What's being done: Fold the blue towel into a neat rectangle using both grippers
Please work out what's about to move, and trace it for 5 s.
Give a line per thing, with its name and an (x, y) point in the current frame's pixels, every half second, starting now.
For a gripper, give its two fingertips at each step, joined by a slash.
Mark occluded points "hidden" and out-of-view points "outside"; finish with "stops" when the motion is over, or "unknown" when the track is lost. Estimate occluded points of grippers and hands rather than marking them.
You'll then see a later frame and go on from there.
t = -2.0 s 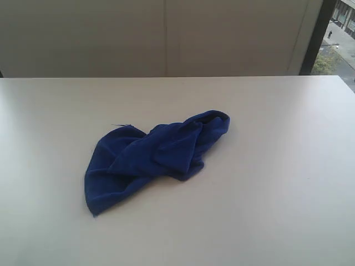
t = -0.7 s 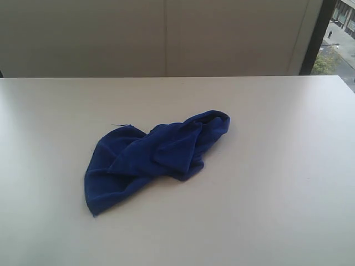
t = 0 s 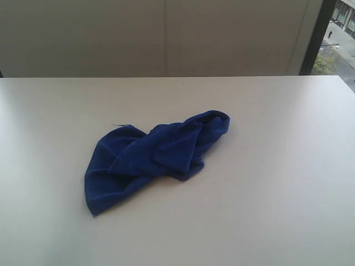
blue towel: (152, 155) (152, 155) (152, 155) (152, 155) (154, 153) (154, 147) (132, 141) (104, 152) (105, 175) (105, 190) (104, 194)
robot's left gripper: outside outside (105, 156)/(109, 169) (114, 161)/(119, 189) (119, 172)/(119, 175) (106, 118)/(107, 122) (53, 20)/(55, 25) outside outside (6, 209)/(6, 214) (11, 211)/(11, 217)
robot's right gripper: outside outside (330, 185)/(330, 185) (330, 188)/(330, 188) (329, 182)/(329, 182) (299, 167)/(299, 166) (263, 142)/(278, 120) (209, 109)/(225, 94) (169, 112)/(184, 102) (163, 120)/(177, 106) (169, 138)/(180, 125)

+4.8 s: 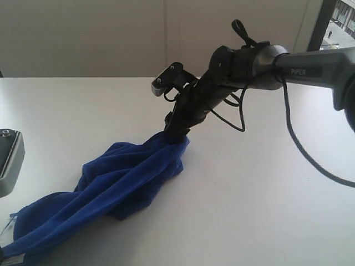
blue towel: (104, 194) (104, 194) (124, 156) (144, 118) (160, 96) (159, 138) (161, 167) (167, 176) (172, 183) (171, 181) (171, 178)
robot's left gripper: (8, 215)/(8, 220) (14, 205)/(14, 210) (28, 131)/(29, 136) (1, 9)/(4, 14) outside (30, 87)/(32, 90) (38, 163)/(39, 166) (37, 143)/(57, 173) (59, 123)/(60, 124) (88, 128)/(90, 129) (90, 122)/(92, 123)
robot's right gripper: (167, 134)/(181, 120) (179, 139)/(179, 139) (267, 32)/(268, 32) (305, 12)/(307, 11) (288, 10)/(289, 10) (277, 96)/(278, 95) (286, 167)/(287, 167) (268, 182)/(301, 165) (263, 115)/(273, 111) (269, 115)/(269, 115) (254, 128)/(271, 121)

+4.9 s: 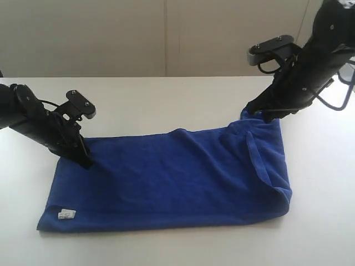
blue towel: (171, 178) (173, 177) (175, 175) (176, 174) (187, 182) (190, 186) (189, 187) (187, 188) (187, 191) stops
robot's left gripper: (91, 121)/(92, 122) (85, 125)/(87, 126) (85, 125)/(86, 127) (84, 125)/(86, 126) (85, 125)/(86, 126) (69, 113)/(71, 114) (66, 178)/(67, 179) (46, 174)/(47, 175) (45, 147)/(46, 149) (83, 150)/(85, 151) (85, 156)/(87, 157)
robot's right gripper: (262, 120)/(275, 115) (237, 146)/(252, 141) (248, 138)/(249, 137) (326, 124)/(326, 123) outside (317, 130)/(333, 126) (290, 151)/(296, 149) (282, 148)/(288, 147) (284, 133)/(290, 131) (316, 133)/(319, 133) (279, 146)/(281, 146)

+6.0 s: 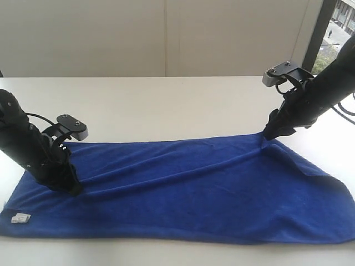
robot's left gripper: (85, 156)/(87, 157) (85, 156)/(87, 157) (86, 156)/(87, 157) (86, 156)/(87, 157) (86, 156)/(87, 156) (88, 160)/(89, 161) (90, 164)/(92, 164) (92, 163)/(93, 164) (93, 163)/(94, 164) (79, 126)/(81, 127) (47, 160)/(49, 161)
robot's right gripper: (265, 137)/(279, 128) (264, 155)/(277, 148) (266, 152)/(276, 147) (263, 153)/(276, 147) (266, 157)/(271, 155) (277, 131)/(278, 131) (295, 131)/(295, 131) (298, 133)/(309, 126) (301, 111)/(319, 102) (311, 86)/(312, 86) (284, 173)/(284, 173)

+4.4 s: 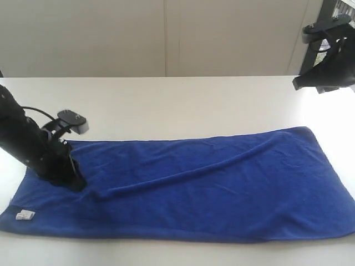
robot's left gripper: (88, 153)/(89, 153) (46, 162)/(48, 163) (47, 172)/(49, 173) (39, 190)/(40, 191) (34, 110)/(36, 111) (53, 116)/(55, 116) (52, 103)/(54, 104) (56, 114)/(58, 114) stops
robot's right gripper: (319, 90)/(327, 88) (279, 149)/(279, 149) (297, 193)/(298, 193) (307, 204)/(308, 204) (214, 176)/(214, 176) (114, 177)/(114, 177) (62, 202)/(62, 202) (43, 217)/(43, 217) (7, 239)/(24, 217) (15, 227)/(28, 209) (11, 239)/(18, 230)

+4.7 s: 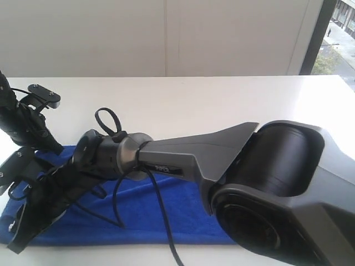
blue towel: (184, 192) (182, 194) (180, 197) (179, 199) (179, 199) (179, 199) (179, 199) (179, 199) (179, 199) (183, 197) (195, 192)
robot's left gripper: (56, 114)/(58, 115) (56, 114)/(58, 115) (56, 114)/(58, 115) (56, 114)/(57, 115) (46, 105)/(48, 105) (55, 130)/(56, 131) (47, 100)/(49, 101) (31, 122)/(33, 123) (28, 157)/(30, 158) (28, 152)/(30, 153) (29, 152)/(31, 152)
robot's right gripper: (11, 234)/(23, 219) (13, 239)/(14, 237) outside (33, 238)/(48, 209) (130, 192)/(136, 185) (180, 208)/(180, 208) (192, 154)/(192, 154) (274, 121)/(274, 121) (281, 130)/(281, 130) (300, 134)/(300, 134) (330, 134)/(330, 134)

